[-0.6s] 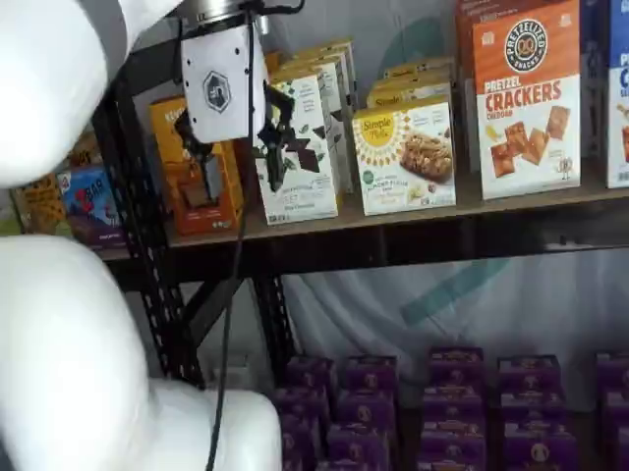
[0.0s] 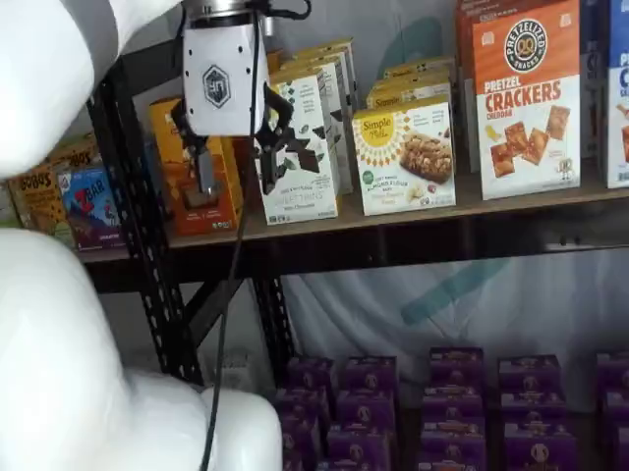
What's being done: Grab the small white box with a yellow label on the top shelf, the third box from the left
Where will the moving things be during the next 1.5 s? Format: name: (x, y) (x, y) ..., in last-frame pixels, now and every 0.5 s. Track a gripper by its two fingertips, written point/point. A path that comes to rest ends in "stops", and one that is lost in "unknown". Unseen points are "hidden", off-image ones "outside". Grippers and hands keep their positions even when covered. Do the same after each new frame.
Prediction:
gripper: (209, 187)/(266, 190) (232, 186)/(288, 181) (265, 172)/(320, 163) (307, 151)/(362, 139)

